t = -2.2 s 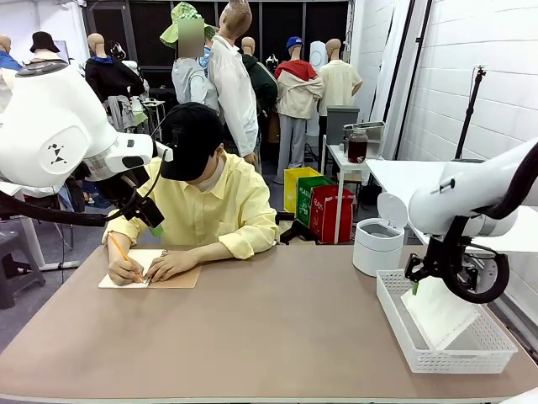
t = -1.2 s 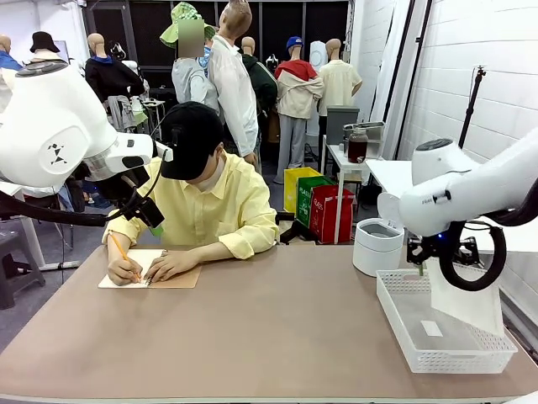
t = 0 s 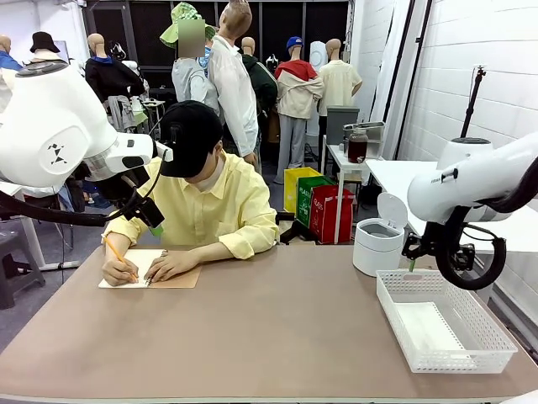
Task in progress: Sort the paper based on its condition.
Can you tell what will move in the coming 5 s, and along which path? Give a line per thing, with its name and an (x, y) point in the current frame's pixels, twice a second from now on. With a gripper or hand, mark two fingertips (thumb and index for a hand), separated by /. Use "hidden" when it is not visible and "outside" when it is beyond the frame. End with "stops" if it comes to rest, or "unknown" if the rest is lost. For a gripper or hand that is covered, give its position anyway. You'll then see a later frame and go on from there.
robot's right gripper: (450, 281)/(412, 271) (447, 276)/(410, 267) (442, 272)/(405, 262) (443, 274)/(406, 263) (443, 274)/(406, 263) (443, 274)/(406, 263) (419, 254)/(384, 253) (389, 245)/(362, 256) (389, 246)/(362, 257) (358, 224)/(336, 241) (348, 222)/(331, 242)

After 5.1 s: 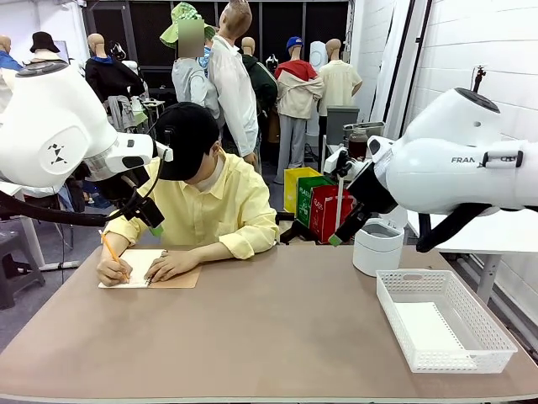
orange pencil: (113, 256) (111, 255) (105, 255) (102, 258) stops
hand on the left: (129, 270)/(126, 278) (128, 269)/(126, 277) (124, 270)/(121, 276) (122, 272)/(118, 277) (123, 273)/(119, 279) (123, 273)/(118, 278) (121, 272)/(117, 277) (121, 272)/(117, 278) (120, 273)/(115, 278) stops

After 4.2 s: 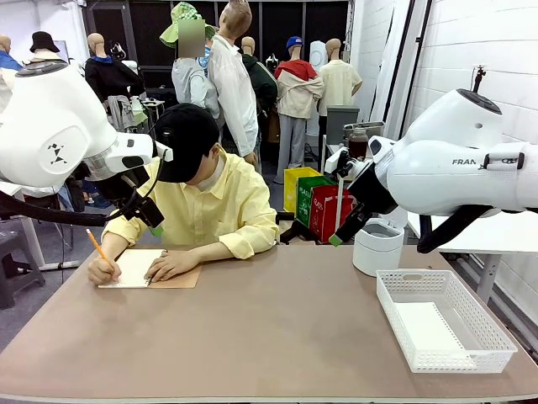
orange pencil: (102, 255) (101, 256) (100, 256) (99, 255) (98, 256) (96, 256) (94, 256) (92, 256) (91, 255) stops
hand on the left: (119, 273)/(113, 277) (117, 273)/(112, 277) (116, 274)/(111, 278) (116, 274)/(110, 278) (115, 274)/(110, 278) (113, 274)/(107, 277) (111, 274)/(105, 277) (109, 274)/(103, 277) (107, 274)/(101, 277) stops

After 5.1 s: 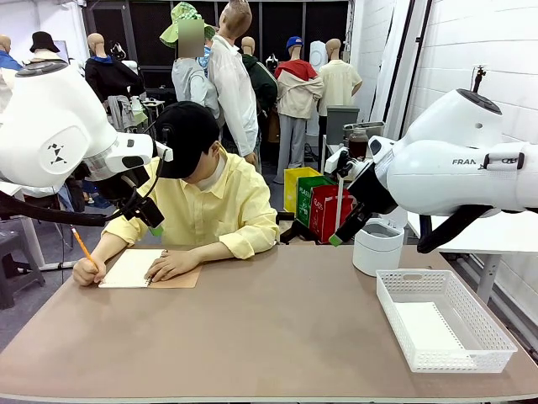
white notebook page: (130, 268) (130, 268) (130, 268) (131, 268) (132, 267) (133, 266) (150, 253) (167, 238) (189, 219) (175, 216) (178, 230)
orange pencil: (87, 254) (116, 255) (150, 258) (198, 269) (218, 273) stops
hand on the left: (103, 274)/(97, 277) (112, 263)/(106, 269) (141, 257)/(147, 264) (138, 263)/(144, 275) (141, 264)/(140, 280) (149, 263)/(136, 284) (172, 250)/(168, 263) (192, 231)/(193, 242) (200, 199)/(208, 205) (149, 221)/(150, 227) (165, 226)/(166, 232)
hand on the right: (161, 254)/(145, 278) (162, 247)/(145, 276) (162, 251)/(161, 259) (201, 257)/(199, 266) (197, 259)/(192, 272) (166, 258)/(156, 278) (167, 260)/(157, 280) (167, 261)/(157, 280) (167, 261)/(157, 280) (195, 216)/(183, 226) (194, 222)/(187, 234)

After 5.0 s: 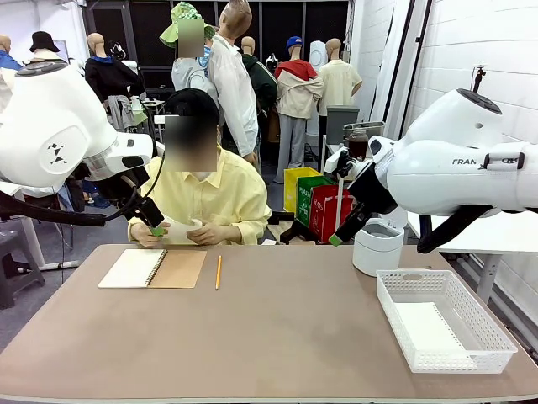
white notebook page: (178, 230) (191, 226) (192, 224) (195, 221) (189, 223) (182, 226) (182, 226) (176, 222) (172, 224) (189, 227) (207, 231)
hand on the left: (165, 226)/(166, 232) (184, 220)/(190, 223) (186, 218)/(193, 221) (188, 221)/(193, 232) (184, 216)/(192, 227) (177, 213)/(187, 221) (179, 218)/(186, 229) (172, 211)/(180, 221) (171, 211)/(175, 221) (155, 218)/(153, 228) (139, 225)/(131, 235)
hand on the right: (194, 222)/(187, 234) (196, 224)/(189, 229) (195, 224)/(188, 228) (198, 209)/(190, 213) (195, 208)/(184, 211) (184, 213)/(172, 218) (186, 214)/(176, 219) (179, 206)/(166, 212) (175, 212)/(164, 215) (193, 218)/(184, 223) (211, 225)/(204, 231)

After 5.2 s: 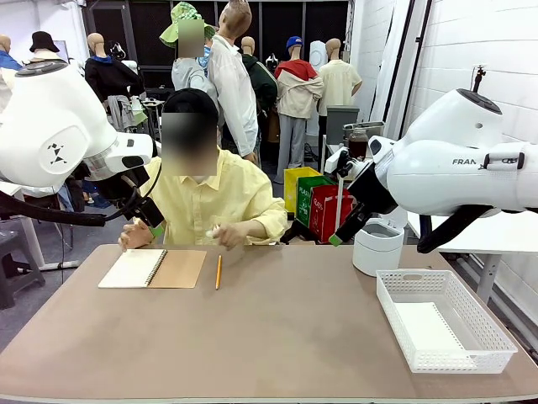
white notebook page: (214, 232) (250, 277) (265, 295) stops
orange pencil: (219, 273) (219, 273) (219, 273) (219, 273) (219, 273) (217, 272) (208, 270) stops
hand on the left: (133, 227)/(123, 238) (138, 228)/(128, 239) (140, 229)/(131, 238) (141, 229)/(132, 237) (141, 229)/(133, 237) (130, 236)/(121, 243) (73, 273)/(60, 276) (60, 286)/(45, 290) (59, 293)/(42, 299) (58, 296)/(41, 303) (58, 296)/(41, 304)
hand on the right: (218, 227)/(212, 235) (234, 244)/(245, 257) (232, 250)/(237, 259) (221, 249)/(209, 252) (221, 250)/(211, 255) (219, 250)/(209, 255) (214, 249)/(207, 256) stops
robot's right gripper: (349, 223)/(332, 243) (349, 223)/(332, 243) (349, 223)/(332, 243) (348, 223)/(332, 243) (327, 224)/(314, 246) (301, 244)/(292, 268) (299, 247)/(290, 271) (295, 246)/(286, 269) (279, 264)/(272, 286) (278, 272)/(272, 294) (276, 273)/(270, 295)

